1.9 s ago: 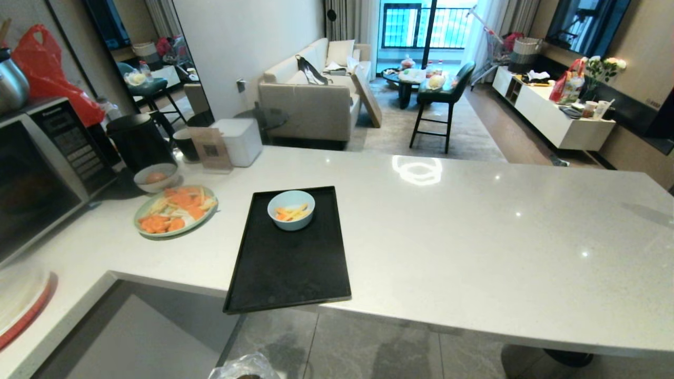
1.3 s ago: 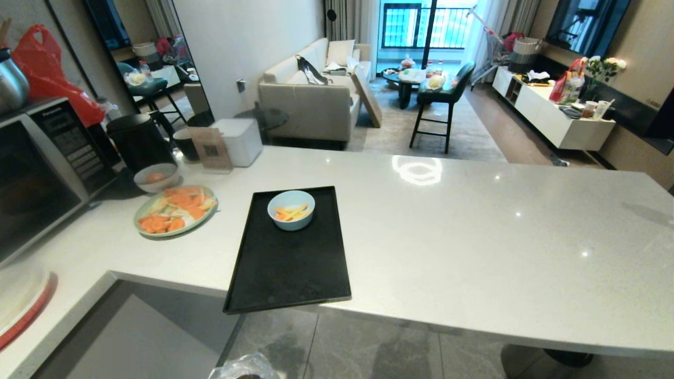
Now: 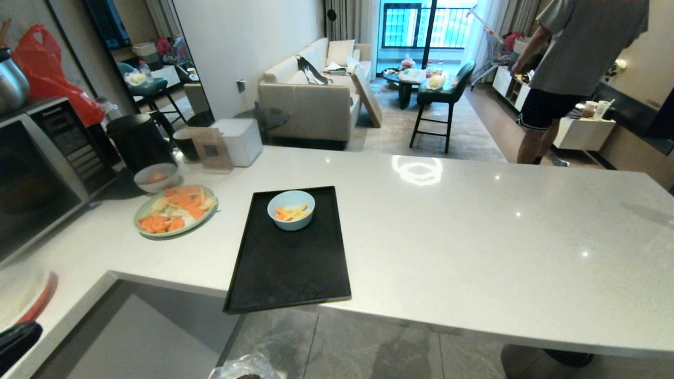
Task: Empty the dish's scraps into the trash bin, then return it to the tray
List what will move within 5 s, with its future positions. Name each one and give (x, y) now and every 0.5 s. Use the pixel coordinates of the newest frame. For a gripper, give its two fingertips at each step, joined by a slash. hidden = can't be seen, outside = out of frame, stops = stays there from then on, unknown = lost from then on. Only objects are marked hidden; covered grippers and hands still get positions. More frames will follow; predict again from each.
robot's left gripper: (44, 323)/(46, 324) (150, 209)/(152, 210) (239, 175)/(240, 175) (277, 184)/(278, 185) (264, 187)/(275, 188) (243, 194)/(271, 197) (240, 202)/(274, 206) (242, 207)/(277, 211) (244, 207)/(280, 212) (244, 209)/(279, 215) (257, 213)/(268, 215)

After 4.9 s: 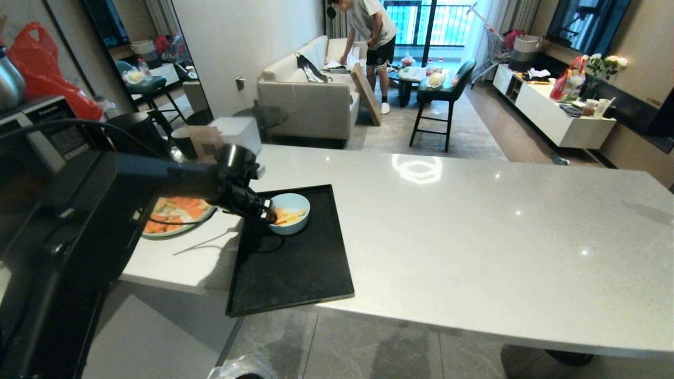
light blue bowl: (286, 214) (278, 212) (276, 214) (263, 222) (215, 243) (151, 270) (124, 312) (110, 352) (112, 366) (115, 367) (118, 371)
orange and yellow food scraps: (288, 217) (279, 216) (276, 219) (262, 227) (215, 249) (152, 276) (126, 319) (112, 359) (116, 368) (120, 370) (123, 372)
robot's left gripper: (253, 212)/(271, 215) (262, 212)/(264, 213) (261, 209)/(262, 210) (247, 218)/(249, 218) (209, 231)/(211, 231) (130, 265)/(132, 265) (77, 316)/(80, 315) (75, 364)/(78, 364) (76, 374)/(80, 373) (80, 377)/(84, 376) (85, 377)/(88, 377)

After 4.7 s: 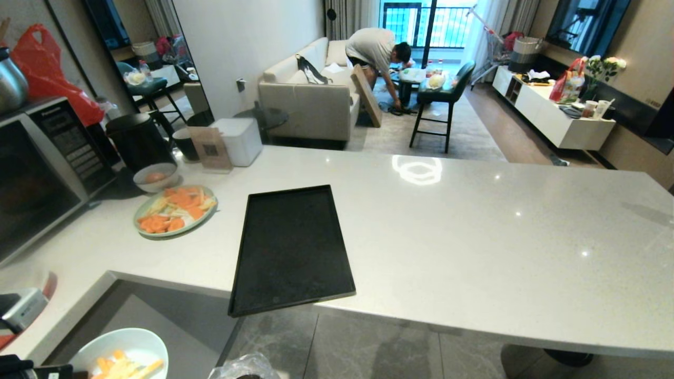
black rectangular tray: (292, 251) (292, 251) (292, 251) (292, 251) (292, 251) (292, 251) (289, 242) (286, 227) (280, 203) (273, 172) (265, 140)

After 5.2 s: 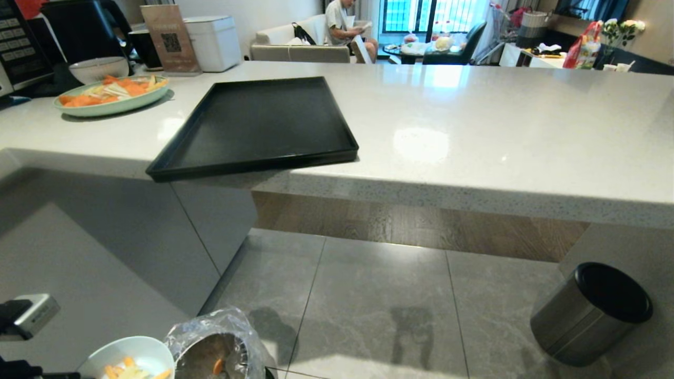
black rectangular tray: (262, 127) (261, 125) (261, 123) (260, 122) (264, 115) (275, 97) (279, 91) (279, 91) (289, 89) (307, 88) (437, 88)

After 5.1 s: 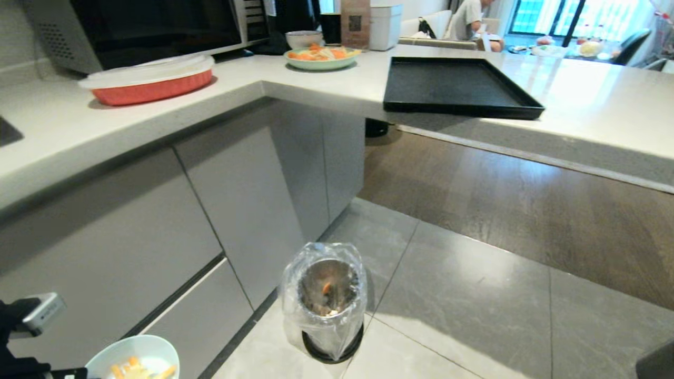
black rectangular tray: (455, 88) (476, 90) (497, 92) (517, 94) (510, 94) (485, 95) (473, 95) stops

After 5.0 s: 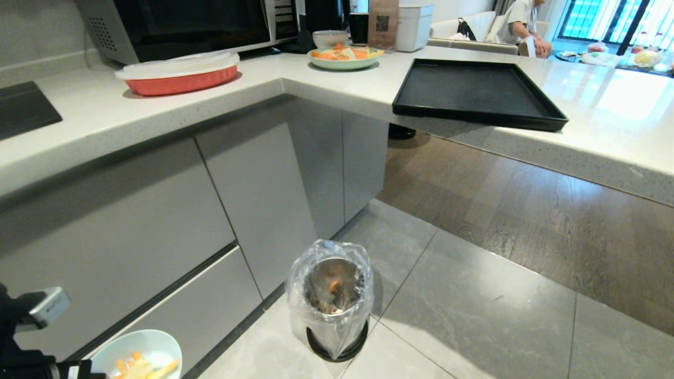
light blue bowl: (134, 370) (134, 368) (135, 367) (136, 367) (136, 366) (139, 362) (148, 347) (173, 323) (212, 292) (253, 258) (279, 235)
black rectangular tray: (473, 95) (490, 77) (529, 43) (577, 15) hidden hidden hidden hidden hidden hidden hidden
orange and yellow food scraps: (140, 373) (141, 372) (142, 372) (142, 372) (143, 371) (145, 367) (154, 351) (181, 322) (221, 287) (261, 255) (284, 231)
robot's left gripper: outside outside/(105, 378) outside (102, 378)/(105, 378) (102, 378)/(105, 377) (104, 374)/(107, 373) (118, 346)/(121, 346) (149, 318)/(151, 318) (191, 282)/(194, 282) (236, 234)/(238, 235) (265, 210)/(267, 212)

